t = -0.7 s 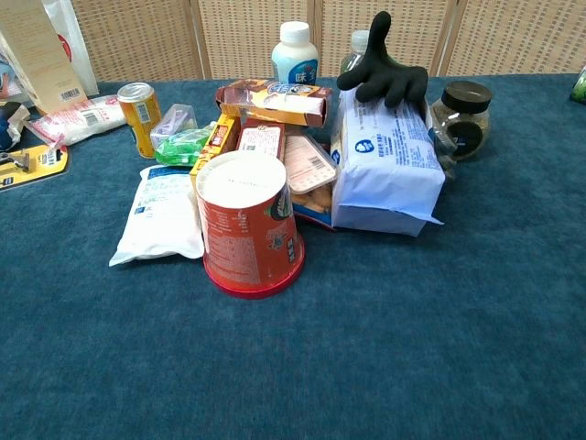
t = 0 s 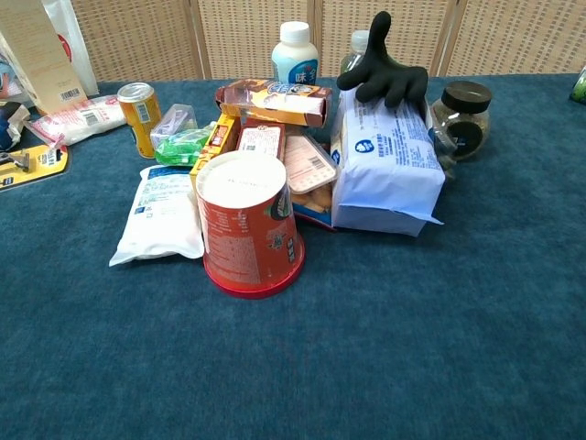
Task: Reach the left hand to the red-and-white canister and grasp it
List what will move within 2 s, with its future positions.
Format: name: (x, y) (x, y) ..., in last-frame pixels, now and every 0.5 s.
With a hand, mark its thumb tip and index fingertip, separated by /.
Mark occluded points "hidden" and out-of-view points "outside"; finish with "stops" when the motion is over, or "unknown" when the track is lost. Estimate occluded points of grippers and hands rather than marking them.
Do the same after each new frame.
red-and-white canister: (250, 225) (250, 225) (250, 224) (252, 204) (255, 175)
pink-labelled plastic tub: (307, 162) (307, 162) (307, 162) (309, 157) (312, 148)
left robot hand: outside outside (189, 236)/(260, 135) (232, 219)/(282, 134) (233, 189)/(278, 99)

